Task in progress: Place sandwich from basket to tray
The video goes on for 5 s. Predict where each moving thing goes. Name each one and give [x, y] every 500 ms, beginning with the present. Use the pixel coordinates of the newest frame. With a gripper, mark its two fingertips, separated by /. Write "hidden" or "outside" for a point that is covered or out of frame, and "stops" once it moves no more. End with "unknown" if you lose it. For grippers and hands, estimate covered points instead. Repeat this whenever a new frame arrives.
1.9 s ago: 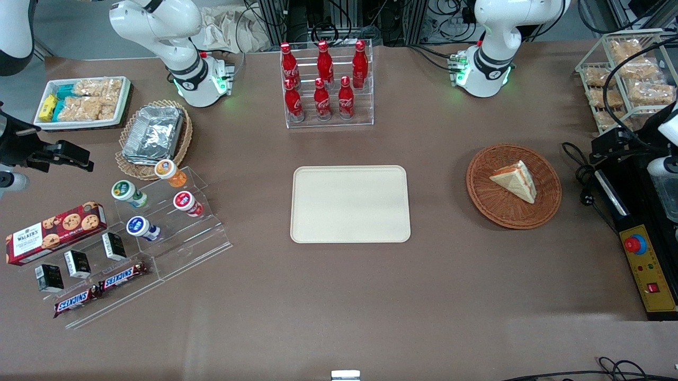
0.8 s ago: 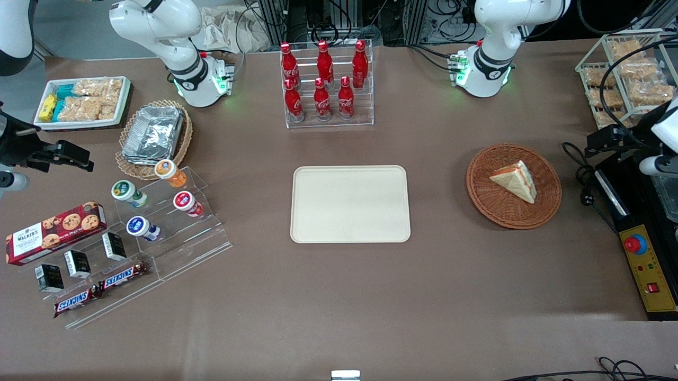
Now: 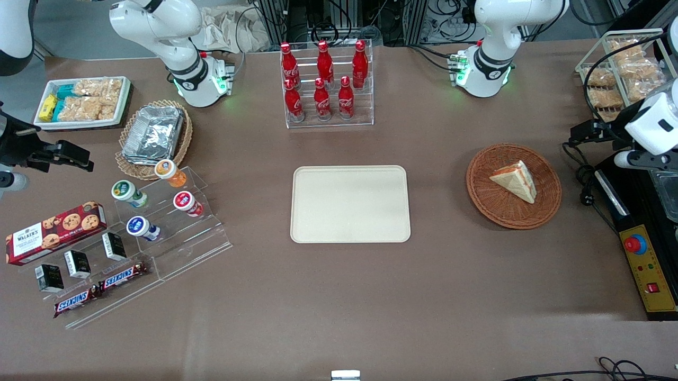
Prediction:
triangular sandwich: [515, 181] [515, 181] [515, 181] [515, 181] [515, 181] [515, 181] [515, 181] [515, 181] [516, 181] [526, 177] [548, 164]
gripper: [571, 144]/[610, 147] [553, 146]/[587, 145] [542, 155]/[570, 143] [527, 169]/[547, 149] [517, 177]/[531, 156] [514, 180]/[523, 158] [509, 186]/[516, 163] [505, 185]/[514, 164] [506, 182]/[509, 172] [513, 175]/[518, 167] [543, 158]/[551, 149]

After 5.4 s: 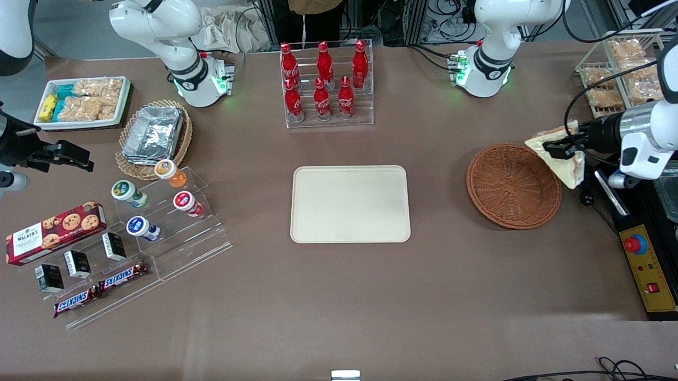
triangular sandwich: [558, 153] [503, 152] [445, 160] hidden hidden hidden hidden hidden hidden [395, 198] [395, 198]
gripper: [543, 148]/[554, 140] [491, 140]/[503, 136] [440, 153]/[452, 149] [400, 172]/[411, 169] [392, 185]/[402, 182] [389, 185]/[399, 183] [390, 185]/[400, 184] [384, 190]/[408, 186] [393, 190]/[422, 184] [435, 186]/[468, 181] [497, 183]/[535, 181]

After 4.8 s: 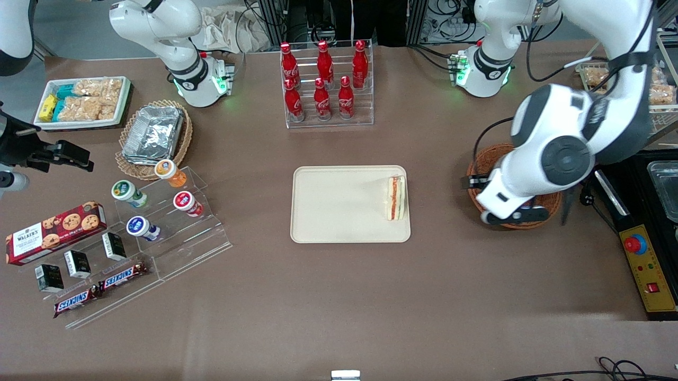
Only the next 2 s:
gripper: [471, 185]/[507, 182] [532, 183]/[571, 183] [579, 174]/[621, 173] [592, 165]/[636, 164] [589, 166]/[633, 166]

